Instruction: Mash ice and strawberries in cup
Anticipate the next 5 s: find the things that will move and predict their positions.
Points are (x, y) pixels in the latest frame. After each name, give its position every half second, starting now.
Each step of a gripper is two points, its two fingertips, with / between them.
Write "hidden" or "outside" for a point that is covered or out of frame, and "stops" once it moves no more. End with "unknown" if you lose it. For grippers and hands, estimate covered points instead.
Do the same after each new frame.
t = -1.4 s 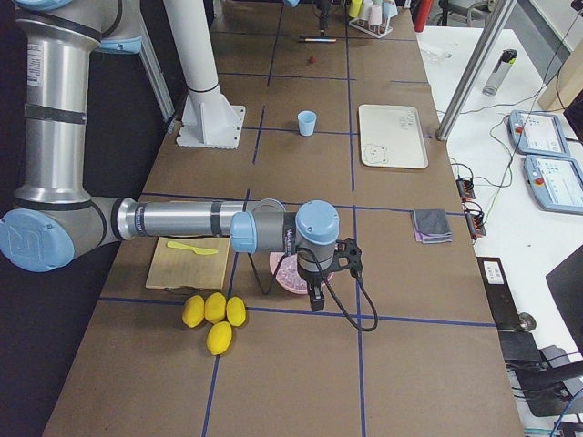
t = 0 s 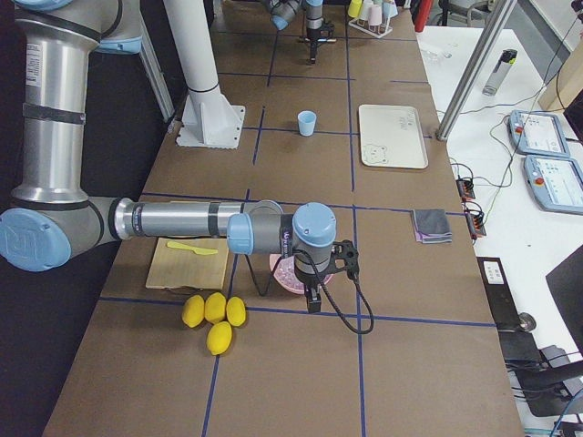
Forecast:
red strawberry: (312, 60) (315, 60) (317, 59) (318, 63) (313, 79) (311, 91) (309, 103) (308, 113) (308, 118) stops
robot's left gripper: (315, 56)/(313, 65) (314, 61)/(314, 64) (316, 59)/(315, 62) (324, 62)/(324, 65) (314, 81)/(314, 85) (309, 101)/(309, 105) (308, 106)/(309, 110) (307, 100)/(308, 112) (316, 83)/(314, 94) (332, 46)/(328, 56) (328, 21)/(325, 30)

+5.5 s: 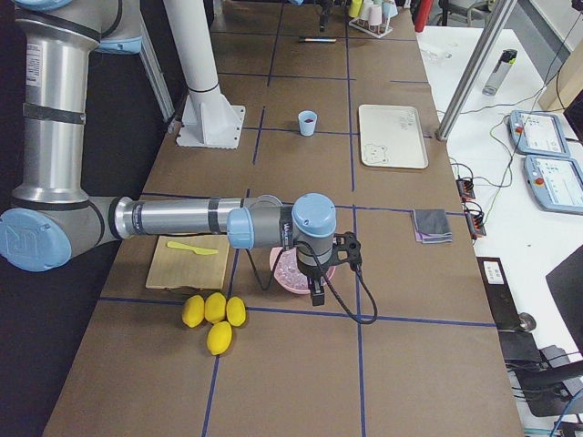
metal muddler with black tip: (318, 40) (318, 40) (318, 40) (318, 40) (318, 40) (318, 40) (317, 40) (318, 41) (333, 41) (340, 43) (345, 45)
robot's left gripper: (325, 24)/(322, 33) (325, 31)/(323, 39) (325, 34)/(324, 41) (324, 35)/(324, 42) (324, 36)/(324, 43) (324, 38)/(324, 45) (323, 41)/(323, 45) (324, 42)/(323, 45) (335, 43)/(334, 45) (359, 41)/(356, 43) (373, 34)/(368, 35)

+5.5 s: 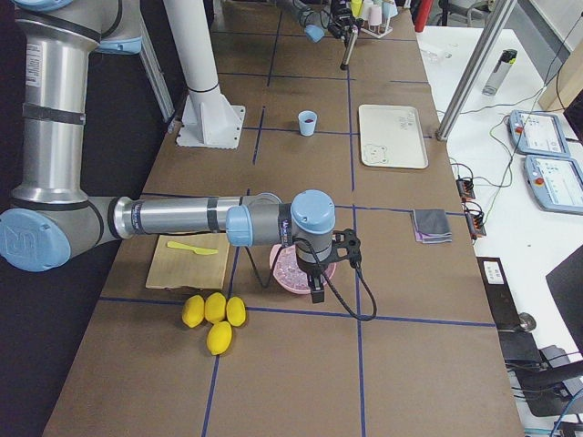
metal muddler with black tip: (350, 48) (333, 64) (320, 79) (312, 92) (309, 98) (315, 94) (320, 91) (325, 88) (330, 87) (335, 87) (337, 67)
robot's left gripper: (358, 42)/(351, 43) (330, 65)/(323, 67) (322, 76)/(315, 77) (313, 89)/(306, 90) (309, 97)/(303, 98) (309, 98)/(303, 99) (320, 89)/(313, 90) (329, 81)/(322, 82) (333, 82)/(328, 84) (345, 85)/(340, 87) (349, 58)/(346, 61)

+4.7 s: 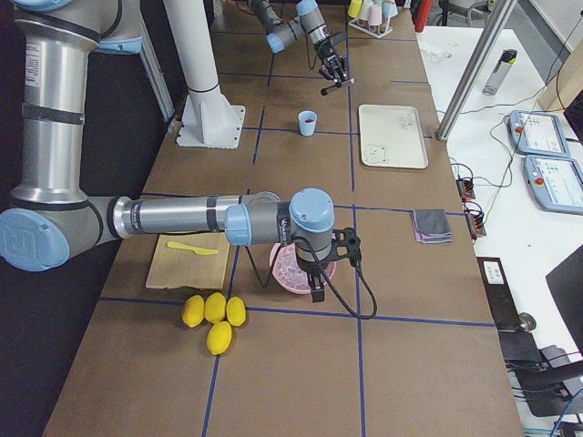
metal muddler with black tip: (337, 86) (336, 55) (331, 38) (322, 31) (319, 31) (318, 34) (317, 36) stops
robot's left gripper: (349, 77)/(345, 80) (347, 50)/(344, 53) (338, 34)/(337, 37) (327, 28)/(327, 32) (324, 33)/(324, 36) (323, 36)/(323, 39) (322, 38)/(322, 41) (322, 38)/(322, 43) (322, 35)/(320, 44) (329, 11)/(325, 20) outside

